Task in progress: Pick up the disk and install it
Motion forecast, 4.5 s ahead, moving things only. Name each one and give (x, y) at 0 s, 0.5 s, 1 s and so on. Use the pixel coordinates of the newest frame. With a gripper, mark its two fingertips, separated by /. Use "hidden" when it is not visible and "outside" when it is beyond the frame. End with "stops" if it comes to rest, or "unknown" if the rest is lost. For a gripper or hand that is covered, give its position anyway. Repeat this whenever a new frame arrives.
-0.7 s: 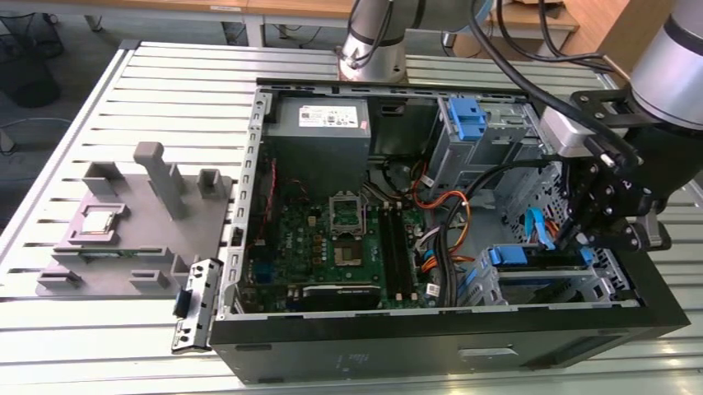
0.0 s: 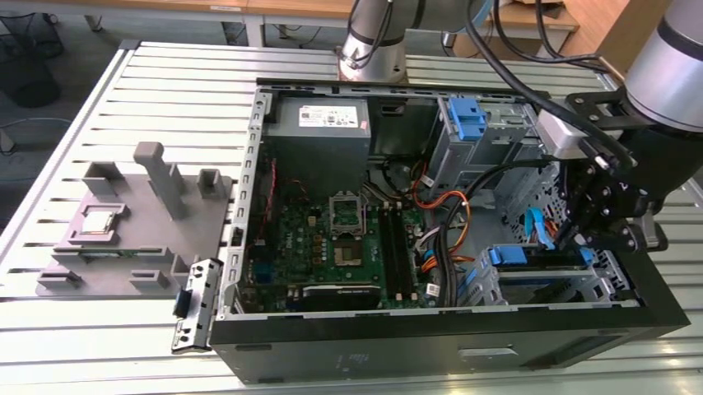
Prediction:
gripper: (563, 240)/(566, 245) (561, 241)/(564, 246) (559, 243)/(562, 248) (559, 243)/(561, 248) (558, 243)/(561, 248) (556, 241)/(562, 251) (562, 235)/(568, 246) (573, 224)/(579, 235) (574, 223)/(581, 234) (563, 224)/(569, 235)

